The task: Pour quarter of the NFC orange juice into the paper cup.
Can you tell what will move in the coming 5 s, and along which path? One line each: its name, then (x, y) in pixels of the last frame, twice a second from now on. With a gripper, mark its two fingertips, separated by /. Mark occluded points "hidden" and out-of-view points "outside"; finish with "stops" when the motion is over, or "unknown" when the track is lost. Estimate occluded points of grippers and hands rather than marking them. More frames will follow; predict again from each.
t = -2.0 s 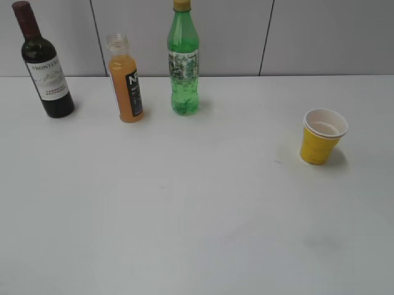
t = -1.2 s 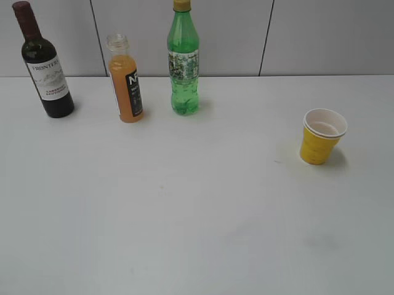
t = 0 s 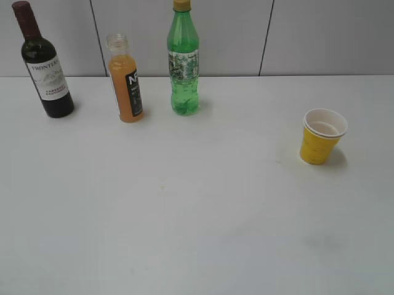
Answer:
robot's right gripper: outside outside (356, 97)/outside (348, 129)/(390, 129) (324, 163)/(361, 164) (308, 163)/(342, 165) (308, 160)/(342, 164) (303, 152)/(335, 156) (303, 148)/(334, 152) (303, 144)/(334, 149) (307, 144)/(332, 148)

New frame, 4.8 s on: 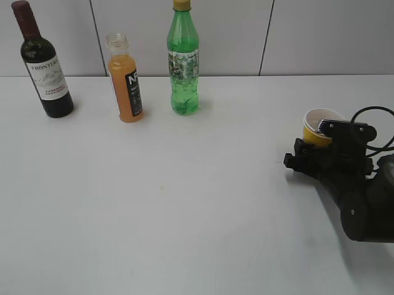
yellow paper cup: (323, 136) (317, 133) (231, 136) (182, 151) (181, 157) (183, 161) (183, 159) (180, 155) stops
robot's right gripper: (306, 144)/(333, 149) (302, 143)/(327, 145) (207, 150)/(222, 134) (164, 170)/(173, 149) (167, 179)/(177, 159) (169, 189)/(178, 169) (191, 191)/(200, 168) (213, 132)/(227, 112) (285, 48)/(315, 29) (360, 59)/outside (376, 52)/outside

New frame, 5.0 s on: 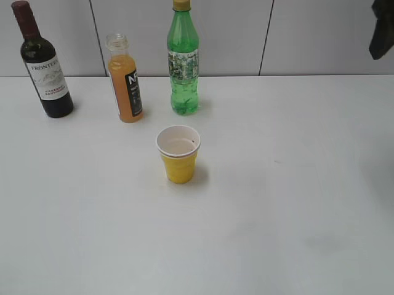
robot's left gripper: outside outside outside outside outside outside (20, 65)/(53, 70) (74, 78)/(102, 88) (99, 79)/(124, 90) (118, 81)/(142, 92) (124, 77)/(146, 88)
robot's right gripper: (371, 50)/outside outside outside outside stops

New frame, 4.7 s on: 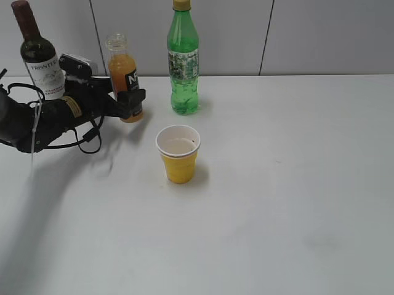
NFC orange juice bottle: (125, 81) (124, 80) (123, 79) (113, 76) (88, 57) (61, 87) (73, 89) (99, 97) (110, 103) (119, 112) (120, 112)
robot's left gripper: (122, 83)/(145, 94) (125, 78)/(146, 88) (128, 84)/(144, 92) (124, 86)/(140, 94) (89, 64)/(109, 74) (60, 93)/(82, 109) (68, 92)/(89, 111) (84, 93)/(101, 116) (92, 97)/(104, 122) (105, 102)/(113, 127) (107, 102)/(114, 127)

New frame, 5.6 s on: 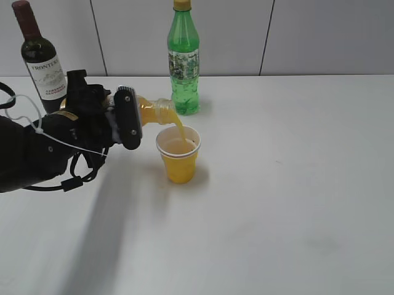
NFC orange juice bottle: (119, 110) (118, 106) (121, 108) (118, 94) (115, 80) (112, 66) (114, 79) stops
robot's left gripper: (108, 95)/(112, 121) (106, 90)/(110, 116) (108, 97)/(116, 123) (118, 99)/(139, 117) (90, 75)/(113, 82) (112, 71)/(132, 77) (116, 86)/(135, 91) (110, 83)/(138, 91) (92, 85)/(123, 94) (52, 91)/(87, 99) outside/(11, 136)

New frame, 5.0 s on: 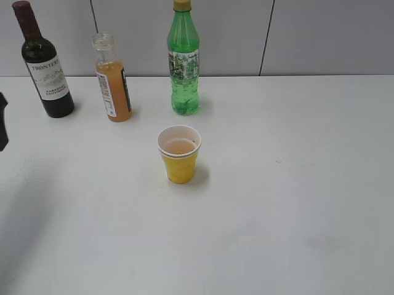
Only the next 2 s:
robot's left gripper: outside/(5, 142) outside outside outside outside

